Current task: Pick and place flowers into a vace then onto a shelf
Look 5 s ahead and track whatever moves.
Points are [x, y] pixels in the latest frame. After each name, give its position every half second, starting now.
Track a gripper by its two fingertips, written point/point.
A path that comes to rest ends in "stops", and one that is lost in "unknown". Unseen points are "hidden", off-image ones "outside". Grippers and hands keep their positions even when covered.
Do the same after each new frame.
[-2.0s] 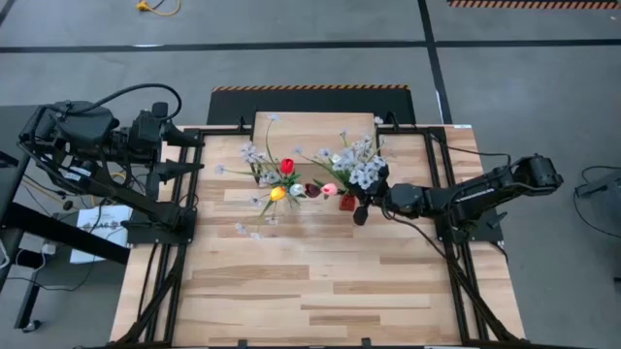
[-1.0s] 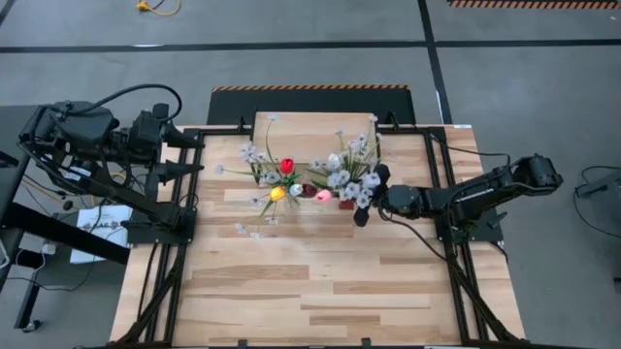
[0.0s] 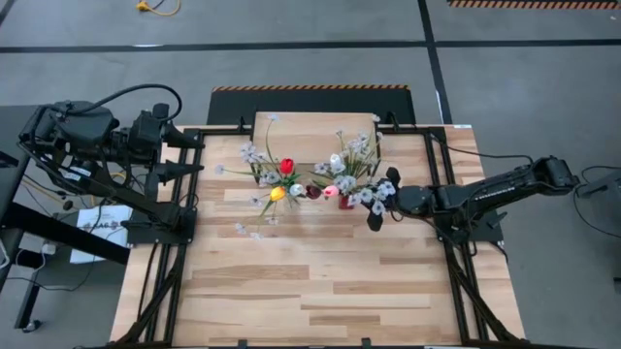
robot's left gripper: [206, 148]/[204, 168] [206, 149]/[204, 168] [206, 149]/[204, 169] [206, 149]/[204, 168] [206, 147]/[205, 167] [206, 147]/[205, 166] [206, 147]/[205, 166] [206, 147]/[205, 166] [176, 146]/[170, 165] [161, 144]/[153, 165] [165, 136]/[160, 157]
robot's right gripper: [354, 197]/[358, 187] [358, 205]/[364, 192] [367, 216]/[372, 206] [376, 214]/[379, 204] [394, 202]/[397, 193] [384, 203]/[389, 194] [368, 208]/[373, 200] [363, 207]/[368, 198] [360, 206]/[365, 198] [362, 208]/[368, 201] [363, 200]/[369, 194]

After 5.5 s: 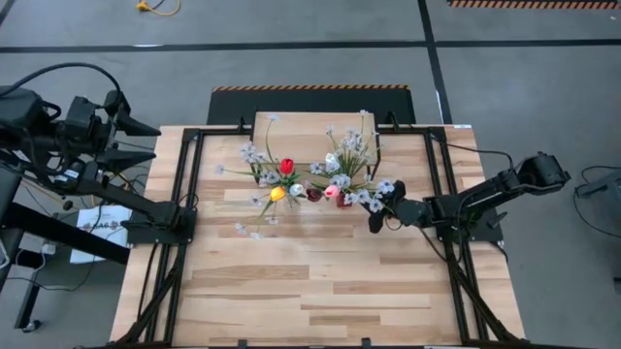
robot's right gripper: [360, 201]/[366, 194] [359, 198]/[367, 188] [358, 207]/[366, 195] [348, 202]/[357, 191] [344, 199]/[354, 189] [345, 207]/[353, 196] [344, 196]/[353, 186] [341, 190]/[351, 181] stops

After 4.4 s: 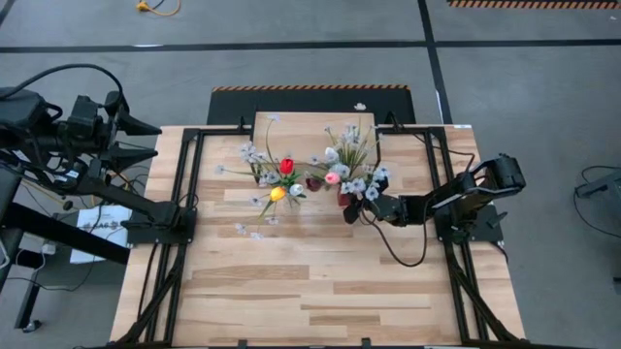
red vase with flowers: [348, 168] [347, 166] [347, 169] [352, 169] [370, 157] [370, 131] [375, 84] [365, 78] [359, 80] stops
robot's right gripper: [342, 188]/[348, 182] [343, 186]/[347, 182] [341, 190]/[346, 186] [337, 190]/[342, 184] [351, 175]/[357, 170] [356, 151]/[361, 145] [363, 115]/[370, 110] [359, 109]/[365, 106] [355, 112]/[361, 108] [350, 118]/[359, 111] [359, 120]/[369, 112]

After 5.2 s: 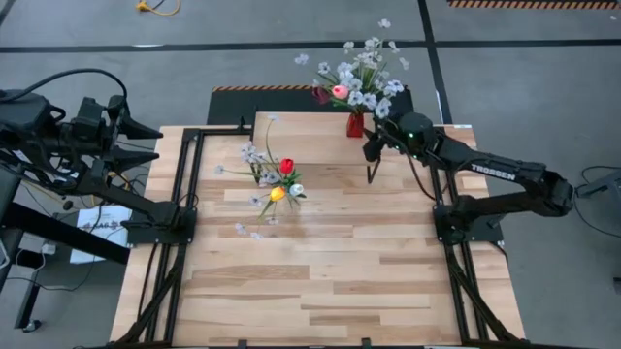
robot's left gripper: [167, 138]/[164, 157] [169, 156]/[161, 174] [196, 212]/[185, 225] [183, 217]/[168, 229] [210, 223]/[197, 239] [233, 216]/[231, 238] [236, 270]/[236, 290] [246, 288]/[252, 304] [264, 268]/[274, 280] [274, 270]/[285, 277] [274, 254]/[286, 262]
robot's right gripper: [362, 127]/[371, 118] [364, 147]/[372, 136] [366, 160]/[374, 149] [358, 178]/[365, 169] [349, 194]/[356, 184] [360, 208]/[364, 194] [371, 221]/[373, 206] [374, 229]/[376, 213] stops

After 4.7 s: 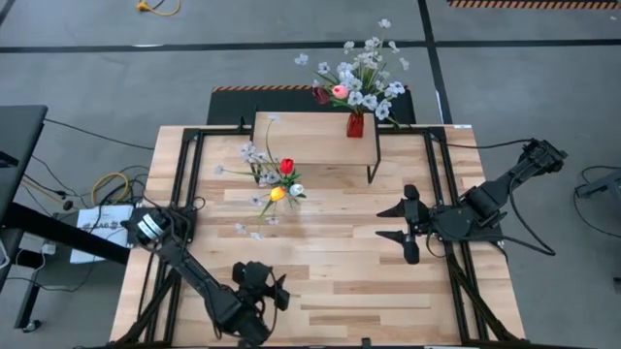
robot's left gripper: [273, 267]/[285, 274] [273, 252]/[284, 259] [275, 230]/[287, 238] [277, 218]/[289, 224] [278, 210]/[291, 216] [282, 213]/[294, 219] [284, 220]/[296, 227] [287, 221]/[299, 227] stops

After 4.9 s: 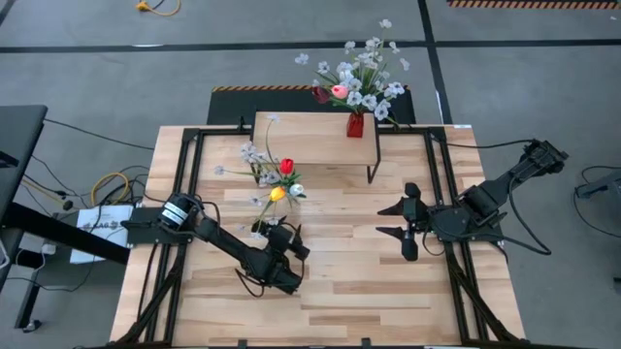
robot's left gripper: [287, 216]/[300, 224] [286, 215]/[300, 224] [284, 211]/[305, 223] [283, 212]/[305, 224] [267, 207]/[289, 218] [254, 201]/[275, 211] [256, 202]/[277, 212] [264, 206]/[283, 218] [269, 201]/[288, 213] [273, 199]/[292, 210] [279, 192]/[298, 204]
robot's right gripper: [376, 228]/[378, 214] [376, 228]/[377, 215] [376, 228]/[377, 215] [376, 229]/[377, 215] [372, 219]/[374, 206] [369, 215]/[372, 203] [370, 215]/[372, 203] [368, 209]/[371, 198] [367, 204]/[370, 193] stops

